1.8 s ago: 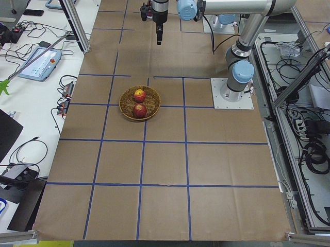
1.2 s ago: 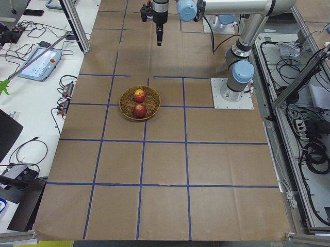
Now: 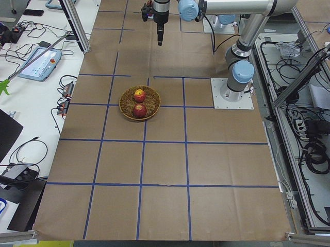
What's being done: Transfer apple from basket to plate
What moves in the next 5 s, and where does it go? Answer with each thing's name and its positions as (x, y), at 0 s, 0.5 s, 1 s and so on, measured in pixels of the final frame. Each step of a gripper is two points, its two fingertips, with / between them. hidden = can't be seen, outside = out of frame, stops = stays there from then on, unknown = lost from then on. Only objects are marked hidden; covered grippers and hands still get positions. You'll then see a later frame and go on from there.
red-yellow apple: (140, 96) (140, 96) (140, 96) (140, 96) (140, 96) (140, 96) (140, 96) (138, 93) (137, 91) (139, 76) (141, 60)
robot's left gripper: (160, 45)/(160, 35) (158, 52)/(160, 42) (153, 70)/(155, 59) (146, 84)/(148, 73) (141, 91)/(143, 80) (140, 100)/(143, 88) (141, 101)/(143, 90) (142, 101)/(144, 92) (139, 95)/(140, 88) (141, 75)/(142, 69) (145, 61)/(145, 55)

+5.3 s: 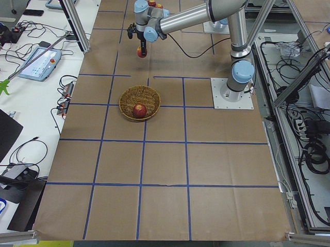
red-yellow apple: (142, 52) (145, 50) (147, 48) (148, 48) stops
robot's left gripper: (144, 56)/(144, 50) (147, 51)/(146, 47) (150, 51)/(149, 46) (152, 51)/(151, 47) (152, 51)/(152, 46) (151, 48)/(150, 40) (149, 40)/(149, 32) (150, 41)/(151, 31) (147, 49)/(148, 38) stops
robot's right gripper: outside outside outside outside outside outside outside (158, 1)/outside (153, 20)/(154, 12) (151, 38)/(151, 30) (149, 48)/(149, 40)

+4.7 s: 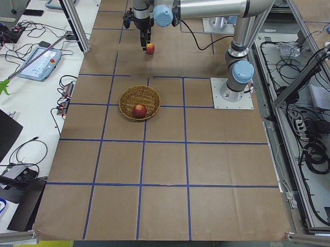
red-yellow apple: (150, 48) (150, 48) (150, 48) (146, 41) hidden hidden hidden hidden hidden hidden hidden
robot's left gripper: (145, 50)/(146, 40) (147, 50)/(148, 40) (149, 49)/(149, 39) (150, 49)/(151, 38) (151, 48)/(152, 38) (152, 48)/(152, 38) (150, 49)/(151, 39) (152, 48)/(153, 39) stops
robot's right gripper: (150, 43)/(150, 35) (150, 50)/(150, 42) (152, 53)/(152, 45) (149, 47)/(149, 42) (147, 24)/(147, 19) (154, 3)/outside outside outside (153, 2)/outside (154, 2)/outside (156, 1)/outside

